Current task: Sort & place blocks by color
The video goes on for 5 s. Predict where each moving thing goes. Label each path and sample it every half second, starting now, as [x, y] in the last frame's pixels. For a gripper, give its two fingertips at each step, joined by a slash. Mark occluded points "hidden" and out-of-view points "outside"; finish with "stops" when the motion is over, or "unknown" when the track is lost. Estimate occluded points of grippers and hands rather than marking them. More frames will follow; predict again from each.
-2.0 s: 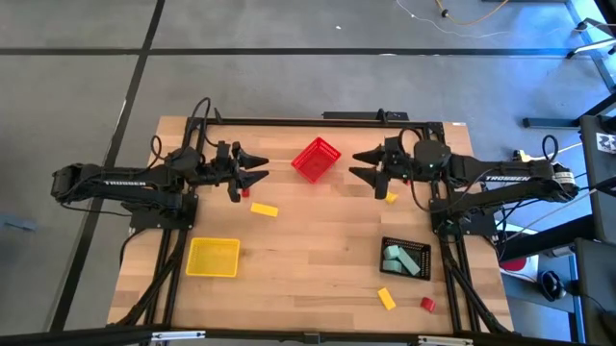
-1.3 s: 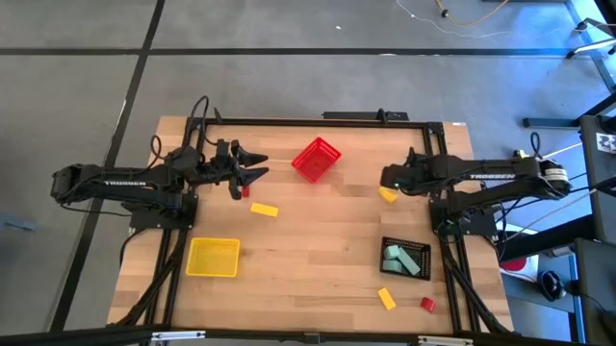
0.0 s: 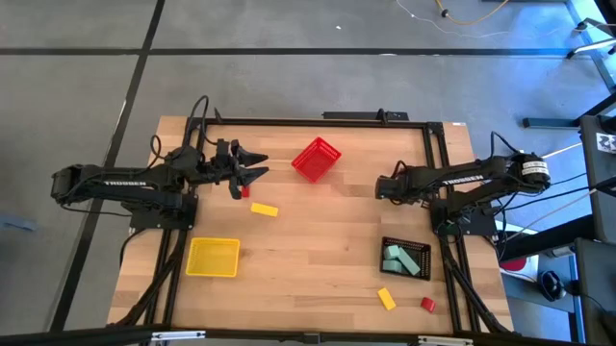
yellow arch block: hidden [372, 166] [361, 164] [355, 163] [328, 158] [322, 159] [322, 161] hidden [323, 162] stops
robot's left gripper: [268, 157]/[269, 168] [268, 157]/[268, 167] [269, 162]/[268, 172] [269, 162]/[268, 173] [269, 162]/[268, 172] [269, 162]/[268, 172] [268, 158]/[268, 168] [268, 158]/[268, 168] [269, 161]/[268, 172] [269, 165]/[269, 177] [273, 171]/[273, 182]
robot's right gripper: [400, 195]/[401, 195] [378, 165]/[380, 165] [363, 158]/[363, 157] [362, 159]/[362, 158] [331, 151]/[332, 151] [326, 155]/[327, 154] [326, 157]/[328, 155] [320, 156]/[328, 148] [333, 171]/[341, 160] [343, 187]/[344, 172] [343, 189]/[344, 174]

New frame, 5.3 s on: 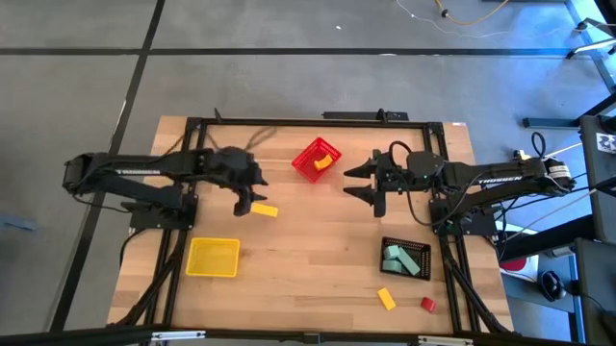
yellow rectangular block: [265, 210] [265, 210] [266, 208] [268, 205] [274, 195] [291, 176] [309, 190] [310, 191] [312, 191] [324, 172] [327, 153]
robot's left gripper: [267, 186]/[267, 199] [261, 199]/[258, 212] [262, 204]/[258, 216] [261, 202]/[258, 211] [267, 190]/[267, 197] [283, 175]/[284, 182] [301, 191]/[301, 198] [303, 190]/[304, 197] [305, 186]/[306, 196] [283, 160]/[287, 175] [246, 136]/[248, 149]
robot's right gripper: [343, 189]/[344, 174] [343, 189]/[344, 175] [343, 189]/[344, 175] [344, 191]/[345, 177] [342, 190]/[344, 178] [322, 186]/[328, 186] [314, 189]/[321, 191] [315, 190]/[320, 191] [317, 190]/[319, 190] [332, 177]/[334, 176] [334, 149]/[336, 147]

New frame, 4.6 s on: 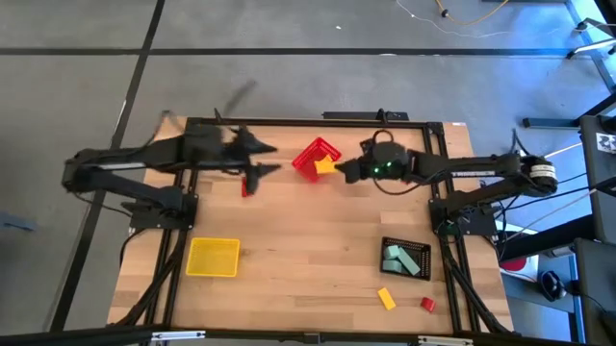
yellow rectangular block: [327, 167] [327, 149] hidden hidden hidden hidden [314, 172] stops
robot's left gripper: [277, 149]/[280, 164] [244, 135]/[247, 149] stops
robot's right gripper: [335, 168]/[337, 167] [332, 149]/[335, 148] [317, 164]/[319, 162] [318, 170]/[320, 167] [316, 171]/[321, 167] [322, 171]/[328, 164] [358, 195]/[366, 184] [348, 185]/[351, 174] [348, 183]/[350, 172] [361, 220]/[364, 215] [398, 286]/[410, 278]

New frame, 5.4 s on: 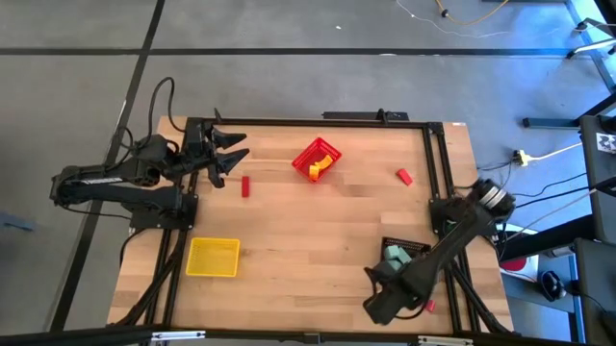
robot's left gripper: [246, 135]/[249, 149] [246, 135]/[249, 149] [246, 135]/[248, 149] [246, 135]/[248, 148] [260, 153]/[261, 169] [298, 198]/[294, 214] [304, 218]/[298, 234] [306, 222]/[300, 237] [302, 230]/[301, 233] [300, 222]/[296, 232] [301, 222]/[295, 235]
robot's right gripper: [386, 305]/[399, 296] [382, 305]/[394, 297] [384, 306]/[393, 299] [368, 282]/[370, 275] [309, 218]/[307, 212] [310, 230]/[308, 226] [309, 233]/[307, 229] [306, 234]/[305, 230] [306, 235]/[304, 231] [305, 234]/[303, 230] [302, 231]/[300, 228]

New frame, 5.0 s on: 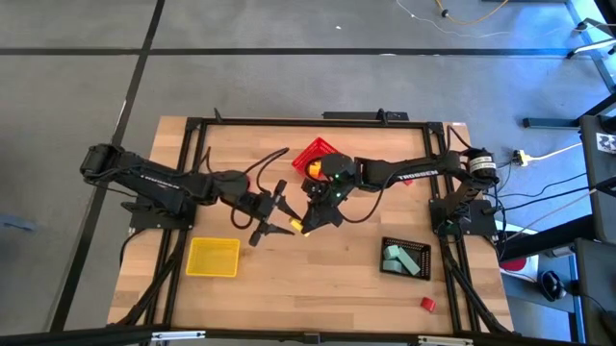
yellow rectangular block: [299, 227] [299, 229] [288, 224] [258, 175] [259, 171] [263, 170] [273, 167] [295, 163] [311, 160] stops
robot's left gripper: [301, 222]/[295, 235] [299, 225]/[296, 231] [286, 222]/[284, 225] [255, 175]/[255, 178] [257, 170]/[257, 173] [260, 169]/[260, 172] [277, 160]/[277, 163] [300, 154]/[301, 156] [305, 160]/[306, 162] [304, 160]/[306, 164] [301, 148]/[305, 156]
robot's right gripper: [302, 231]/[300, 228] [302, 231]/[300, 228] [314, 231]/[312, 229] [352, 220]/[353, 208] [353, 195]/[354, 185] [356, 184]/[353, 170] stops

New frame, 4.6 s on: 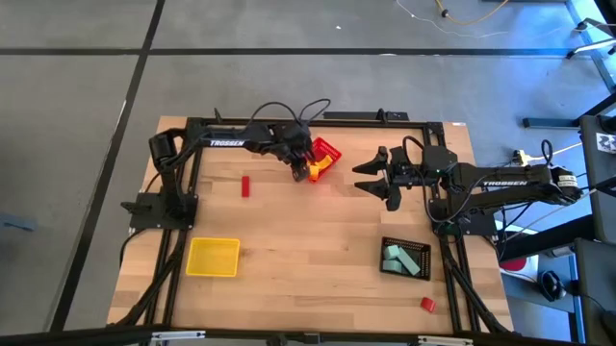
red block: hidden hidden hidden hidden [404, 177] [404, 177] [404, 177] [404, 177] hidden [329, 154] [326, 151]
robot's left gripper: [304, 160]/[306, 165] [298, 142]/[302, 150] [284, 142]/[287, 150] [261, 158]/[261, 168] [259, 158]/[259, 168] [259, 158]/[259, 168] [259, 157]/[259, 167] [259, 156]/[259, 165] [259, 156]/[259, 165] [260, 156]/[261, 166] [284, 167]/[283, 175]
robot's right gripper: [355, 184]/[353, 170] [355, 184]/[353, 170] [355, 183]/[353, 170] [355, 181]/[353, 169] [363, 170]/[372, 163] [399, 178]/[410, 170] [397, 177]/[408, 169] [396, 179]/[406, 171] [383, 173]/[388, 170] [329, 154]/[331, 152] [314, 161]/[315, 156]

